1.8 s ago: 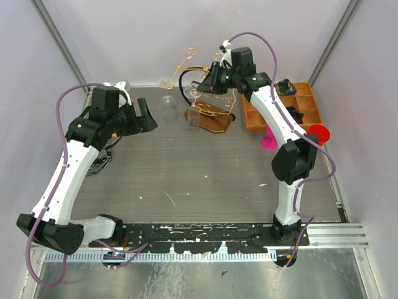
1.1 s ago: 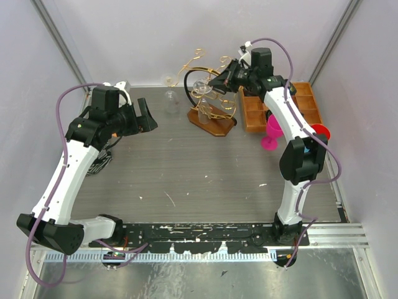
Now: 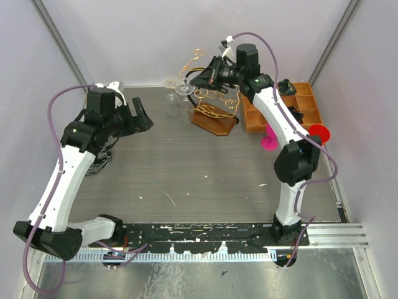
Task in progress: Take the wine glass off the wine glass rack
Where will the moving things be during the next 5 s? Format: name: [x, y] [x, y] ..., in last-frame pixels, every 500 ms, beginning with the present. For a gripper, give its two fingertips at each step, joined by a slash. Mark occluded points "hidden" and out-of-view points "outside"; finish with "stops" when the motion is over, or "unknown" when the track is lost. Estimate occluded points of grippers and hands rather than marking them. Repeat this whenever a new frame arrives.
clear champagne flute: [187, 102] [182, 139] [178, 142] [174, 145] [172, 148] [177, 149] [176, 151] [174, 152] [169, 153] [165, 156] [163, 152]
robot's left gripper: [132, 127]/[152, 122] [120, 112]/[134, 104] [137, 119]/[149, 108] [152, 134]/[165, 128] [164, 135]/[177, 133] [176, 138]/[179, 138] [171, 138]/[185, 137] [170, 142]/[185, 141] [166, 147]/[182, 148] [165, 147]/[180, 147] [165, 141]/[176, 141]
robot's right gripper: [190, 83]/[190, 84] [174, 132]/[175, 132] [182, 170]/[182, 169] [171, 178]/[171, 178] [159, 179]/[159, 179] [158, 181]/[158, 180] [156, 181]/[156, 180] [151, 181]/[151, 180] [151, 182]/[151, 182] [148, 186]/[148, 185] [150, 192]/[151, 174]

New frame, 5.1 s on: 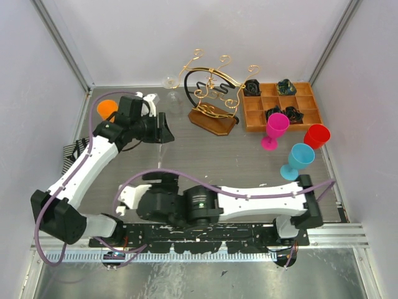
clear champagne flute: [162, 151] [156, 152] [153, 142] [150, 133] [150, 139] [150, 142] stops
robot's left gripper: [161, 137]/[173, 138] [148, 131]/[160, 131] [142, 116]/[156, 116] [140, 121]/[153, 119] [136, 126]/[156, 122] [136, 132]/[157, 127] [116, 125]/[139, 115] [119, 125]/[143, 118] [146, 103]/[154, 93] [158, 87]/[164, 76] [162, 85]/[165, 80]
robot's right gripper: [158, 190]/[162, 169] [213, 144]/[235, 132] [224, 140]/[246, 131] [232, 135]/[254, 127] [230, 135]/[252, 127] [213, 139]/[238, 130] [197, 114]/[210, 112] [172, 87]/[183, 90] [193, 79]/[205, 82] [203, 79]/[216, 81] [207, 78]/[219, 80]

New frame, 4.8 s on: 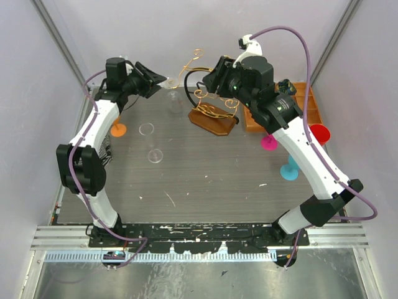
clear wine glass: [173, 97] [170, 98] [167, 98] [169, 101] [175, 92] [156, 78] [157, 75] [157, 71] [159, 70] [161, 70] [169, 75]
robot's left gripper: [161, 86]/[165, 78] [165, 82]/[165, 81] [164, 80]/[164, 80] [164, 84]/[164, 84] [171, 76]/[171, 76] [148, 62]/[148, 62] [139, 51]/[139, 51] [144, 80]/[144, 80] [148, 78]/[148, 78] [148, 78]/[148, 78] [140, 70]/[139, 83]
robot's right gripper: [205, 78]/[218, 80] [212, 78]/[225, 80] [215, 79]/[228, 81] [215, 81]/[228, 83] [216, 82]/[228, 83] [216, 82]/[229, 83] [207, 69]/[217, 83] [183, 56]/[177, 82] [168, 49]/[160, 73] [165, 49]/[158, 68] [172, 53]/[166, 72]

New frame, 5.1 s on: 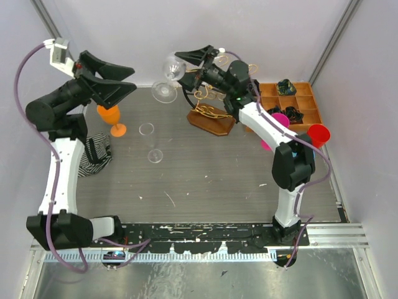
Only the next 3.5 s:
clear wine glass: [170, 75] [196, 124] [218, 158] [220, 144] [223, 148] stops
robot's left gripper: [135, 70]/[136, 83] [126, 74]/[129, 84] [123, 76]/[126, 79] [122, 78]/[123, 78] [125, 79]/[126, 77] [127, 83]/[129, 81] [111, 84]/[124, 73] [121, 102]/[142, 94]
robot's right gripper: [176, 55]/[171, 73] [193, 109]/[208, 107] [209, 145]/[226, 140] [211, 139]/[228, 136] [211, 141]/[233, 138] [209, 139]/[234, 135] [231, 58]/[262, 61] [231, 77]/[255, 81]

